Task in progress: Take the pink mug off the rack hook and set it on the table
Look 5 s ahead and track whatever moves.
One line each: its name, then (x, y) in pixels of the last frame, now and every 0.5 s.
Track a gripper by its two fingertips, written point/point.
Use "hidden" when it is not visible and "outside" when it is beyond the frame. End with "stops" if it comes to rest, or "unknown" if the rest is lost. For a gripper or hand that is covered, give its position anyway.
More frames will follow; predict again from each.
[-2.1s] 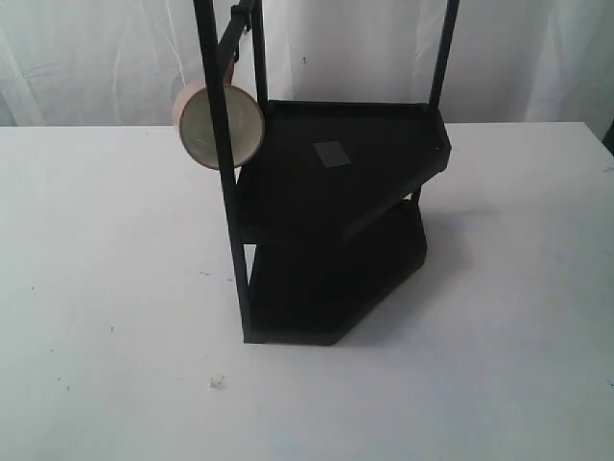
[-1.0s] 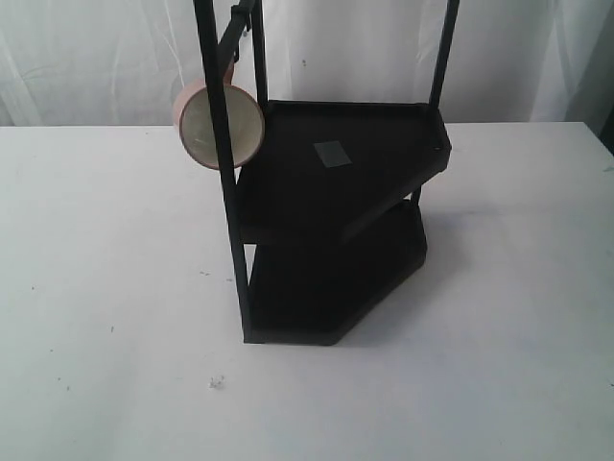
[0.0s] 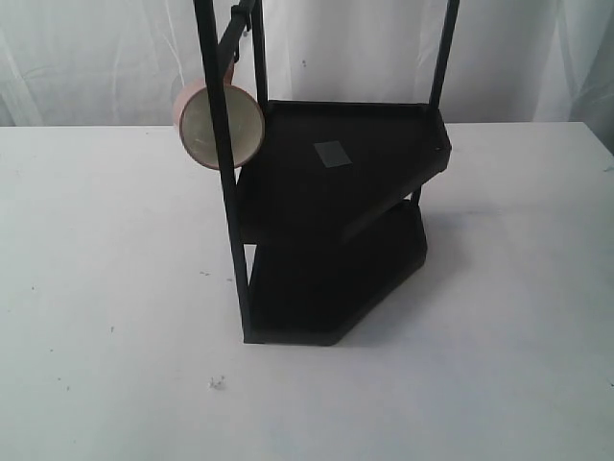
robot's left gripper: outside outside/(14, 159) outside outside/(19, 168) outside outside/(0, 213) (58, 167)/(122, 171) (117, 108)/(179, 110) (153, 115)/(212, 119) (147, 117)/(207, 127) (135, 109)/(193, 115)

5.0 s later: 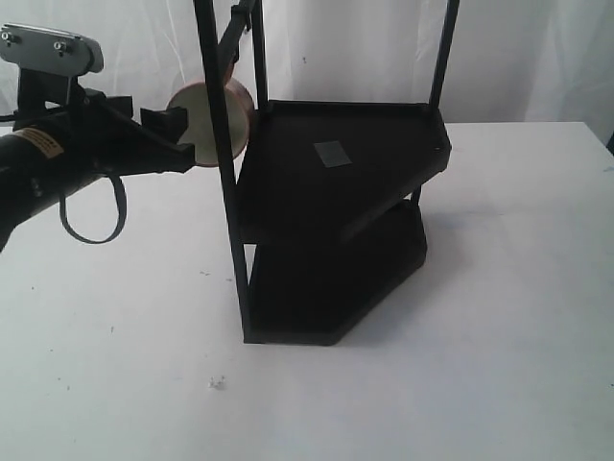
pink mug: (213, 120) (214, 120) (215, 118) (212, 116) (213, 116) (213, 116) (214, 115) (217, 113) (202, 95) (166, 125) (121, 189)
robot's left gripper: (135, 109)/(193, 115) (151, 102)/(207, 106) (159, 101)/(213, 104) (166, 86)/(220, 87) (171, 101)/(224, 105) (169, 91)/(223, 94) (189, 91)/(215, 94) (197, 88)/(215, 92) (184, 73)/(203, 76) (143, 66)/(164, 71) (97, 167)/(115, 172)

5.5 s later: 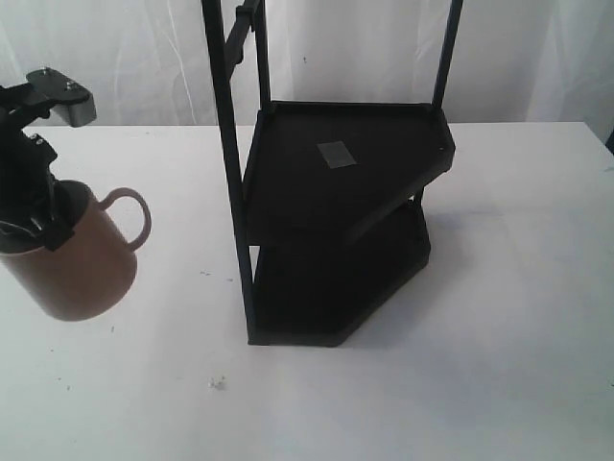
pink mug: (77, 254) (86, 287) (94, 321) (107, 337) (126, 326) (145, 316) stops
robot's left gripper: (74, 235)/(88, 244) (67, 286)/(80, 295) (55, 332)/(69, 341) (95, 322)/(109, 332) (133, 301)/(147, 311) (134, 297)/(148, 306) (133, 301)/(151, 313) (127, 299)/(152, 313) (118, 291)/(143, 306) (109, 280)/(136, 295) (110, 261)/(138, 275)

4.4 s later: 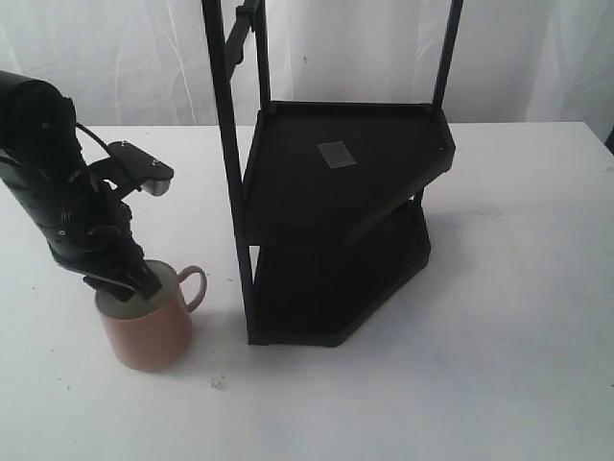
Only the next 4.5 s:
robot's left gripper: (112, 280)/(138, 296) (106, 264)/(134, 279) (138, 243)/(164, 255) (106, 188)/(110, 190) outside outside outside outside stops

